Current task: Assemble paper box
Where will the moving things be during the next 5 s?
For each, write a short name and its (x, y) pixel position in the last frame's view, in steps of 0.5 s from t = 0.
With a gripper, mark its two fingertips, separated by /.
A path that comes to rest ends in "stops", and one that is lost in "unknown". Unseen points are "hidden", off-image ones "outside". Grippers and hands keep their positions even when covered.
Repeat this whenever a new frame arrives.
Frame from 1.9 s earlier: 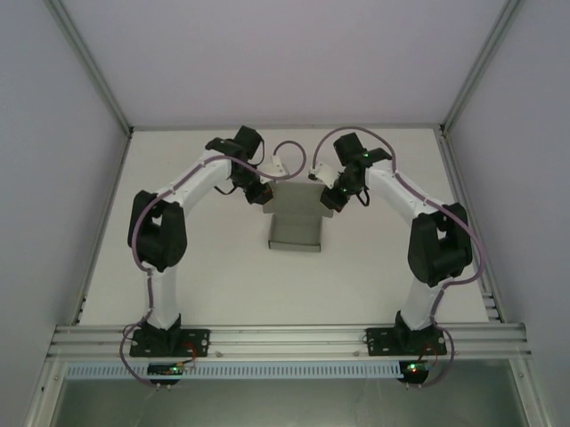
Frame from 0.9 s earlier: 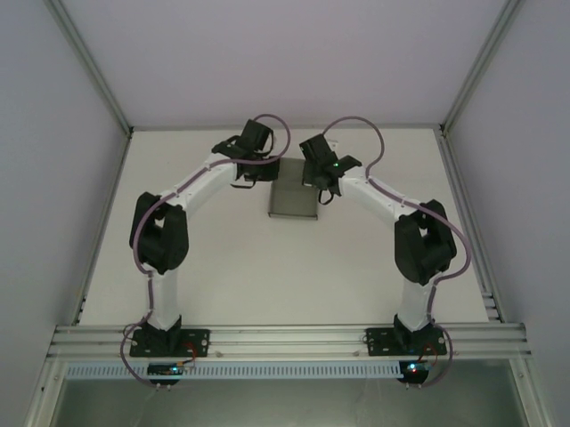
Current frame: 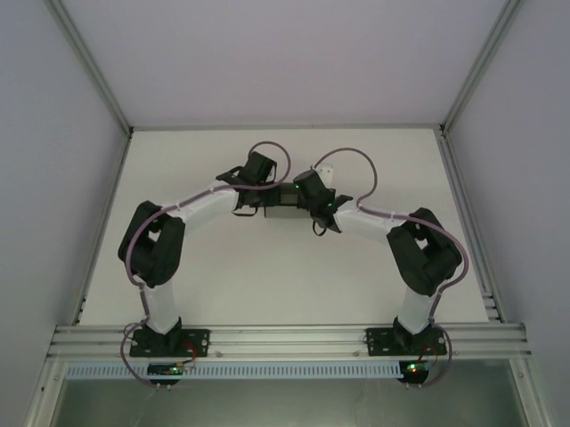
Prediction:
grey cardboard box: (288, 201) (284, 205) (280, 215) (278, 215) (279, 217) (285, 214) (282, 213) (281, 210) (303, 203) (323, 194) (318, 193)
robot's left gripper: (269, 193)/(276, 193) (251, 185)/(281, 181) (240, 187)/(266, 175) (253, 214)/(269, 203) (254, 218)/(267, 211) (263, 211)/(268, 208) (261, 211)/(264, 208) (260, 208)/(264, 204) (262, 168)/(286, 176) (296, 186)/(310, 218) (290, 180)/(302, 210)
robot's right gripper: (312, 191)/(312, 191) (308, 194)/(309, 194) (302, 199)/(305, 199) (298, 217)/(306, 215) (310, 231)/(340, 226) (308, 213)/(333, 214) (298, 205)/(315, 214) (292, 197)/(297, 204) (308, 190)/(315, 197) (336, 182)/(342, 193) (328, 184)/(331, 196)

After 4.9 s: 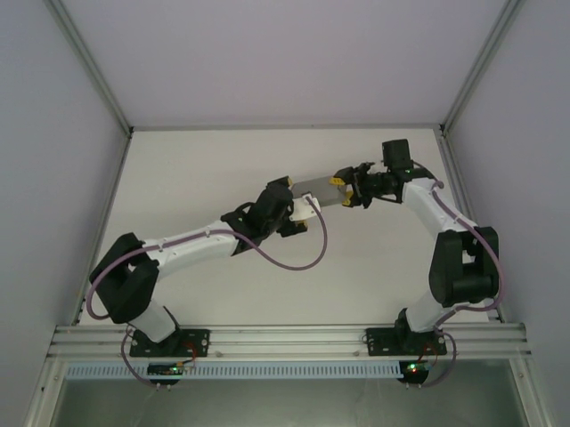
grey cardboard box: (319, 193) (316, 191) (303, 209) (289, 228) stops
robot's left gripper: (290, 181)/(303, 212) (293, 186)/(299, 201) (287, 194)/(291, 207) (269, 225)/(272, 237) (273, 226)/(277, 237) (274, 226)/(277, 237) (275, 225)/(278, 236) (275, 224)/(278, 235) (276, 214)/(283, 234) (259, 202)/(277, 229) (249, 212)/(257, 219)
robot's right gripper: (330, 183)/(334, 195) (325, 182)/(329, 195) (333, 171)/(348, 195) (345, 192)/(375, 187) (322, 211)/(340, 199) (311, 216)/(319, 210) (312, 210)/(313, 209) (313, 211)/(313, 211) (313, 209)/(313, 209) (315, 213)/(315, 213) (314, 216)/(314, 216)

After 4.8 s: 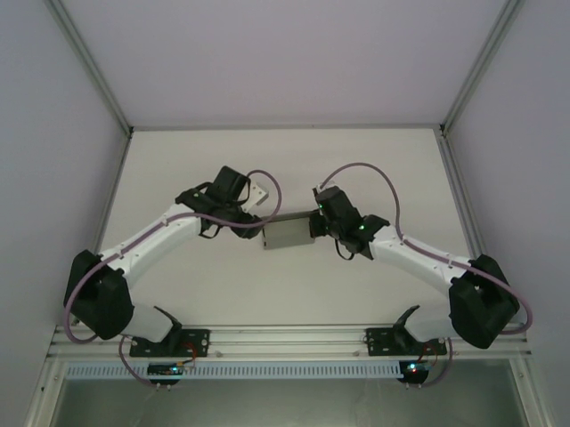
robot's left gripper: (242, 208)/(258, 221) (255, 216)/(258, 218) (262, 219)/(262, 219) (264, 226)/(264, 226) (264, 231)/(264, 231) (264, 229)/(264, 229) (265, 228)/(265, 228) (247, 224)/(271, 225) (251, 228)/(273, 223) (268, 227)/(269, 226) (265, 226)/(271, 224)
robot's right gripper: (315, 215)/(315, 215) (315, 216)/(315, 216) (317, 218)/(317, 218) (317, 225)/(317, 225) (316, 233)/(319, 233) (307, 225)/(330, 223) (312, 216)/(328, 217) (311, 219)/(323, 221) (312, 223)/(323, 224) (315, 227)/(318, 226) (315, 223)/(316, 222)

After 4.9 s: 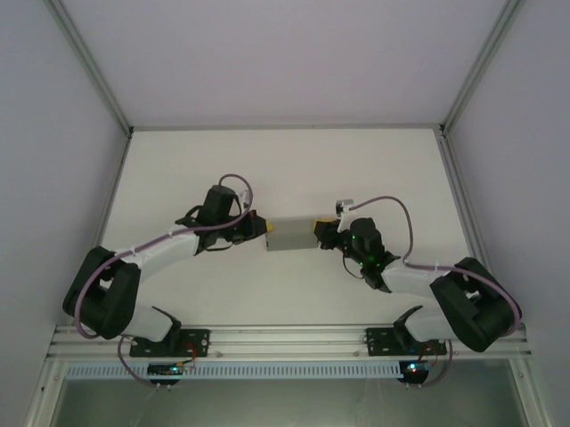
robot's left gripper: (268, 227)/(268, 227) (251, 207)/(277, 203) (202, 187)/(233, 179) (182, 207)/(213, 197) (181, 209)/(212, 199) (178, 212)/(210, 202) (176, 213)/(207, 203) (172, 210)/(203, 199) (145, 205)/(176, 194) (149, 210)/(178, 202) (153, 208)/(183, 203)
robot's right gripper: (315, 224)/(317, 224) (308, 222)/(323, 218) (284, 223)/(299, 194) (284, 243)/(288, 217) (288, 233)/(289, 217) (294, 240)/(293, 215) (298, 260)/(297, 228) (309, 221)/(328, 192) (364, 184)/(396, 182) (369, 204)/(399, 204) (373, 203)/(403, 204)

